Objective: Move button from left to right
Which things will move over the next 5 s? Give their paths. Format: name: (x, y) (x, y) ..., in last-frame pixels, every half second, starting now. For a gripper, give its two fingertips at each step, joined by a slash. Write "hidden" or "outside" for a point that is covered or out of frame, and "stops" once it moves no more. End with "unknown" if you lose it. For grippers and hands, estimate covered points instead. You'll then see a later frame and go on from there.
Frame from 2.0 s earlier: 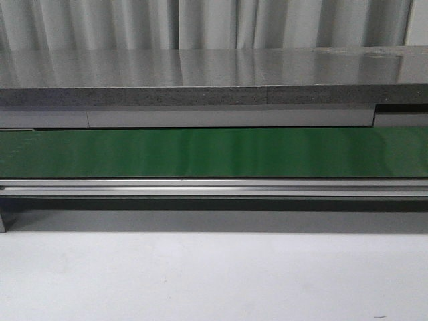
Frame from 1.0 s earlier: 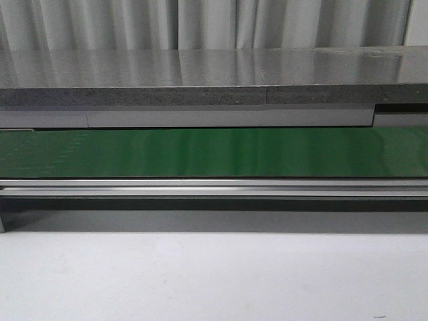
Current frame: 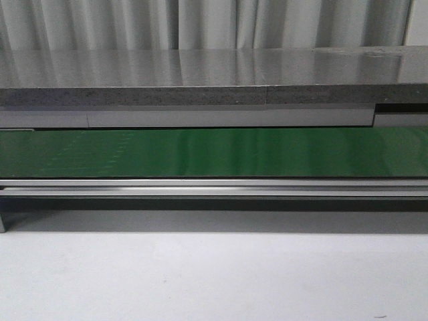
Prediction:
black push button with yellow cap: hidden hidden hidden hidden hidden hidden hidden hidden hidden (4, 128) (18, 141)

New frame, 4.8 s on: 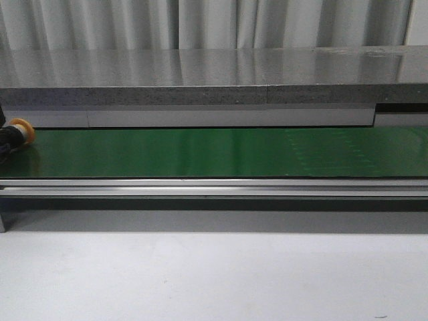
black push button with yellow cap: (10, 139) (30, 144) (56, 144) (82, 144) (108, 144) (139, 143) (169, 143) (198, 142) (227, 142) (256, 142) (287, 142)

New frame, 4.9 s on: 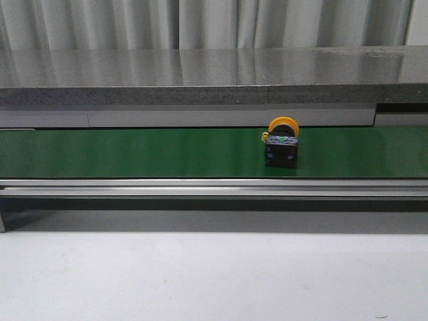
black push button with yellow cap: (282, 142) (309, 142) (336, 142) (363, 142) (421, 66) hidden hidden hidden hidden hidden hidden
robot's right gripper: outside (379, 88)/outside (327, 137)/(374, 138) (337, 155)/(370, 155) (418, 84)/outside outside outside outside outside outside outside

